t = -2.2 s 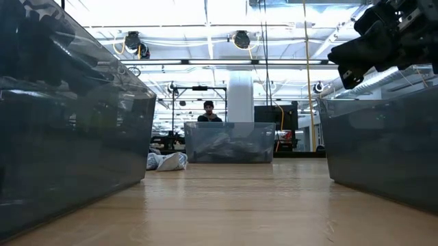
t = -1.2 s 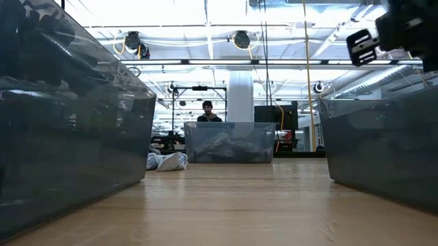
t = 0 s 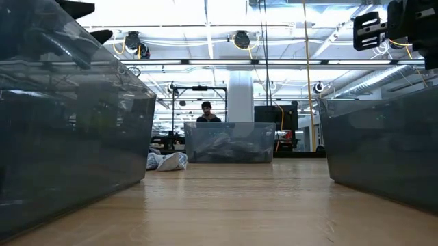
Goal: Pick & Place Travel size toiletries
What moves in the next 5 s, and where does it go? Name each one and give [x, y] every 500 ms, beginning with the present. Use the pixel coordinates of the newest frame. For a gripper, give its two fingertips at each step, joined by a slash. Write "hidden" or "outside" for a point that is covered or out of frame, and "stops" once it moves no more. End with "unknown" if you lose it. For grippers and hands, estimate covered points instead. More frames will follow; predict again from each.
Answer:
robot's left gripper: [110, 21]/outside [116, 47]/[108, 24] [115, 95]/[118, 73] [113, 123]/[133, 103] [79, 161]/[110, 152] [93, 154]/[112, 153] [99, 155]/[114, 154] [100, 163]/[111, 166] [100, 166]/[102, 166] [143, 110]/[144, 109] [217, 16]/[217, 16]
robot's right gripper: outside [376, 4]/[366, 8] [370, 15]/[361, 19] [335, 27]/[330, 31] [336, 30]/[330, 34] [336, 33]/[331, 36] [336, 33]/[331, 36] [336, 32]/[330, 36] [336, 32]/[330, 36] [333, 36]/[328, 40] [317, 38]/[312, 43]

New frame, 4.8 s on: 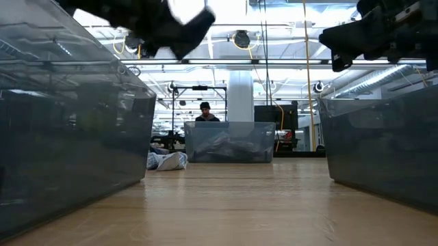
dark toiletry tube: [193, 33] [244, 27] [278, 29] [276, 31] [276, 33] [277, 34] hidden hidden hidden hidden hidden
robot's left gripper: [200, 35]/[200, 34] [250, 21]/[251, 20] [290, 20]/[290, 18] [289, 24]/[290, 21] [288, 26]/[289, 22] [278, 23]/[282, 7] [231, 41]/[240, 28] [227, 45]/[236, 35] [227, 45]/[236, 34] [213, 64]/[221, 54] [176, 94]/[195, 82]
robot's right gripper: [323, 34]/[318, 38] [311, 29]/[301, 43] outside/[284, 19] outside/[275, 19] [285, 3]/[278, 13] [287, 4]/[279, 13] outside outside outside outside [308, 8]/[295, 24]

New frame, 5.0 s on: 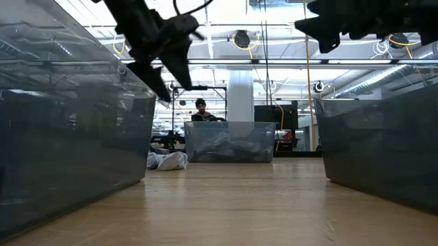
dark blue toiletry tube: [152, 150] [152, 150] [152, 150] [147, 152] [146, 152] [147, 151] [152, 143] [177, 102] [243, 32] [248, 33] [248, 35]
robot's left gripper: [176, 94]/[195, 82] [151, 124]/[174, 119] [141, 155]/[164, 155] [129, 154]/[149, 158] [131, 154]/[150, 158] [138, 155]/[146, 157] [144, 153]/[146, 154] [179, 104]/[180, 104] [252, 24]/[252, 23] [261, 25]/[261, 23] [261, 25]/[261, 24]
robot's right gripper: [308, 8]/[295, 24] [308, 15]/[295, 29] [308, 17]/[296, 31] [309, 21]/[296, 35] [309, 23]/[296, 36] [309, 23]/[296, 36] [309, 24]/[297, 37] [309, 24]/[297, 37] [306, 25]/[294, 39] [280, 15]/[271, 38] [257, 12]/[249, 37]

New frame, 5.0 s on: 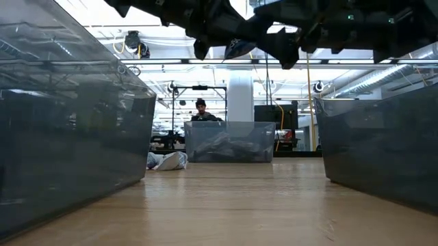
dark blue toiletry tube: [248, 36] [246, 38] [246, 38] [264, 24] [283, 14] hidden hidden hidden hidden hidden hidden
robot's left gripper: [261, 26]/[261, 24] [258, 32]/[260, 28] [258, 33]/[260, 27] [256, 25]/outside [208, 52]/[220, 35] [203, 59]/[217, 46] [203, 60]/[217, 46] [203, 60]/[217, 46] [158, 94]/[172, 86] [103, 112]/[135, 109] [83, 143]/[120, 151]
robot's right gripper: [256, 13]/[248, 38] [254, 20]/[248, 35] [254, 27]/[250, 35] [264, 19]/[260, 27] outside outside outside outside [358, 6]/[337, 25] [320, 32]/[314, 40] [322, 38]/[316, 45]

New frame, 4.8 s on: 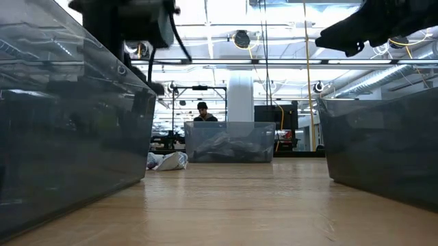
white and red toiletry packet: [139, 160] [139, 160] [139, 159] [139, 148] [138, 98] [116, 41] [73, 1] [80, 7] [80, 13] [88, 20] [92, 25]
robot's left gripper: [87, 133]/[123, 136] [80, 151]/[116, 162] [100, 159]/[119, 163] [133, 157]/[137, 158] [144, 126]/[145, 126] [140, 25]/[140, 24] outside outside [72, 11]/[67, 4] [88, 23]/[84, 17] [87, 24]/[84, 18]
robot's right gripper: [321, 36]/[315, 43] [324, 39]/[317, 47] [324, 35]/[317, 43] [318, 21]/[316, 29] [316, 27]/[314, 34] [316, 27]/[314, 34] [316, 27]/[314, 34] [316, 27]/[314, 34] [347, 23]/[339, 32] [374, 28]/[359, 38] [366, 27]/[352, 37]

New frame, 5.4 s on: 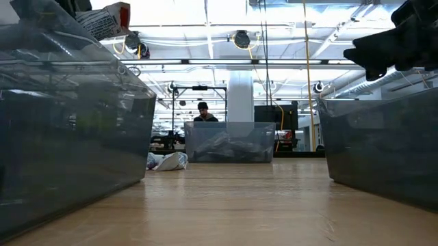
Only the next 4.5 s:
white and red toiletry packet: [92, 25] [82, 33] [40, 101] [26, 148] [30, 163] stops
robot's left gripper: [88, 25]/[84, 19] [76, 33]/[72, 27] [43, 92]/[39, 88] [79, 91]/[78, 79] [62, 59]/outside [146, 43]/[157, 7] [176, 99]/[193, 80] [178, 129]/[197, 122] [170, 157]/[189, 157] [167, 161]/[186, 162]
robot's right gripper: [354, 50]/[344, 58] [342, 64]/[338, 70] [342, 61]/[337, 68] stops

